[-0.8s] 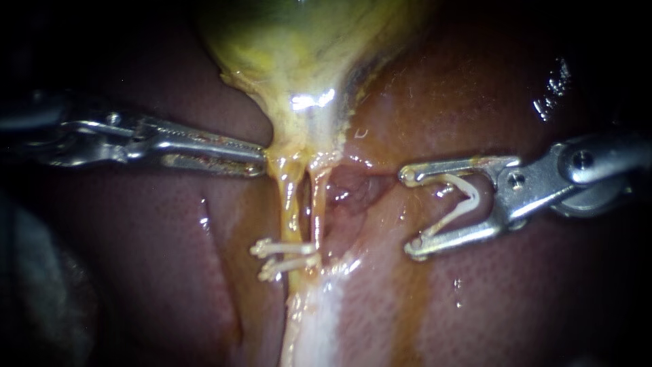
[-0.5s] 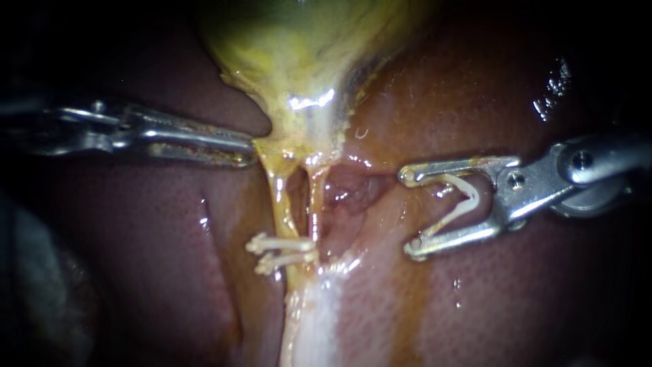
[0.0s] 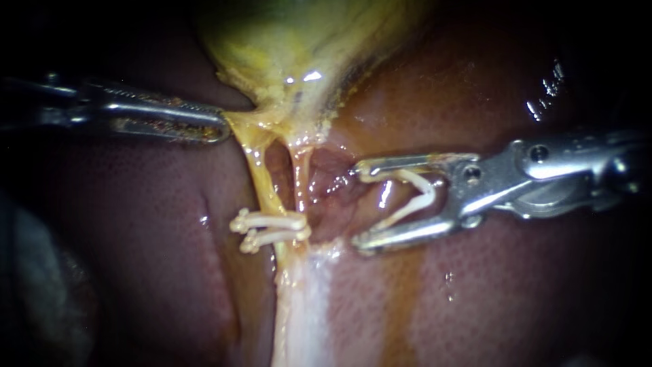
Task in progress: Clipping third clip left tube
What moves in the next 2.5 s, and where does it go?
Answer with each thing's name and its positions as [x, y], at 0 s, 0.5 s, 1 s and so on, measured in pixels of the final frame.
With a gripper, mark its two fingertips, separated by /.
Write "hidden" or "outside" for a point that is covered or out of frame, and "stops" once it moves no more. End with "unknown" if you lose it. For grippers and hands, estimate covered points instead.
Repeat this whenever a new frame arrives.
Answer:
white surgical clip: [405, 200] [344, 180] [315, 181] [284, 186] [256, 182] [255, 167]
right gripper: [356, 170]/[354, 245] [298, 157]/[291, 212] [276, 160]/[261, 212] [248, 166]/[229, 217] [216, 164]/[200, 211] [212, 152]/[195, 191]

